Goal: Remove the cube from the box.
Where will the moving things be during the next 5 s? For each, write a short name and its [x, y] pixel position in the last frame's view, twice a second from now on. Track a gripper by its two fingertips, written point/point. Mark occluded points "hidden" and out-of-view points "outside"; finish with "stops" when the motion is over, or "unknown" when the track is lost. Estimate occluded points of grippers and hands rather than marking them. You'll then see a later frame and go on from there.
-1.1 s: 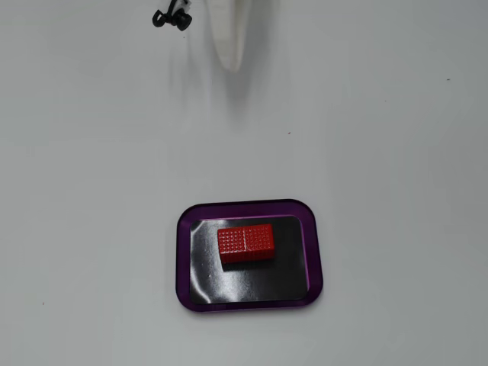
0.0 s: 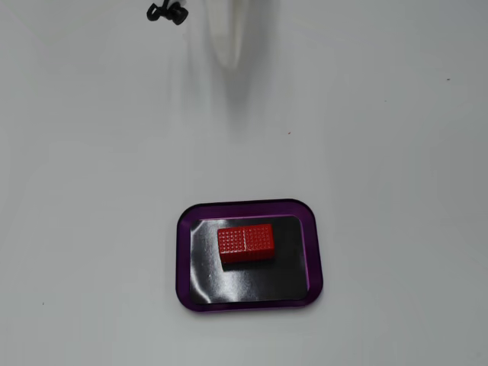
red block: [246, 243] [246, 243] [246, 243] [246, 243] [246, 243] [246, 243] [242, 238] [232, 216] [220, 180] [223, 131] [259, 123]
white gripper: [228, 67]/[233, 67] [220, 160]/[232, 136] [211, 254]/[231, 204] [262, 267]/[265, 215] [263, 274]/[265, 223] [265, 272]/[264, 233] [262, 263]/[260, 231] [254, 242]/[253, 211] [244, 206]/[245, 175] [245, 150]/[246, 124] [280, 140]/[276, 115]

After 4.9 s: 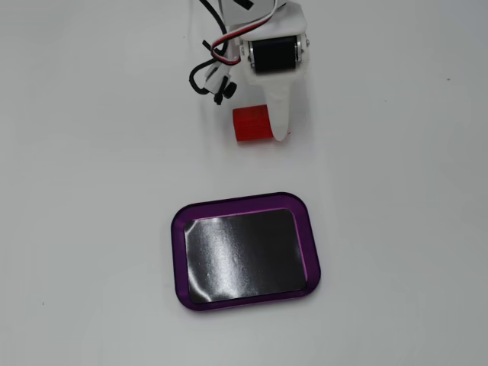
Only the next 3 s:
red block: [258, 122] [259, 127] [260, 133] stops
white gripper: [280, 140]/[276, 114] [281, 143]/[277, 116] [277, 138]/[275, 106] [242, 81]/[250, 62] [214, 42]/[229, 50] [220, 57]/[231, 66] [226, 63]/[232, 66]

